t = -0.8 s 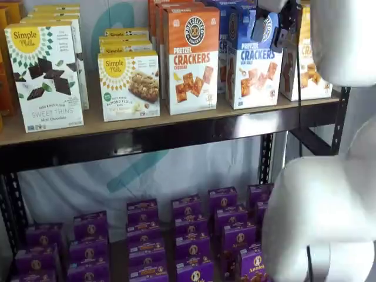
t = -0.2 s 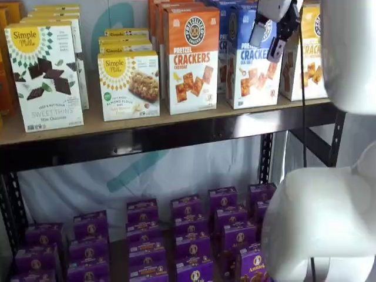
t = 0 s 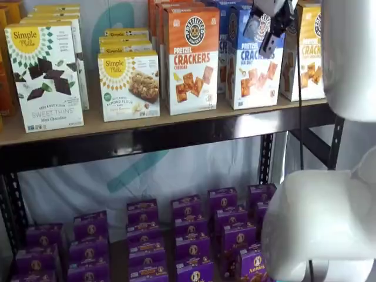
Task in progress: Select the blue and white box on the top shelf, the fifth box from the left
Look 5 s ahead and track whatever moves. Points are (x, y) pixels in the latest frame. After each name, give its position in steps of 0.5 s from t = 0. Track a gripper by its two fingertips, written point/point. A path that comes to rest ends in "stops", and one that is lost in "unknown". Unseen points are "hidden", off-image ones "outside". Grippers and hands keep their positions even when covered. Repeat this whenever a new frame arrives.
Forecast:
robot gripper: (248, 36)/(265, 56) (242, 16)/(256, 31) (238, 0)/(250, 11) (243, 2)/(254, 12) (247, 9)/(257, 22) (248, 17)/(258, 31) (249, 23)/(260, 37) (250, 28)/(260, 42) (251, 31)/(258, 41) (251, 29)/(258, 38) (256, 26)/(264, 35)

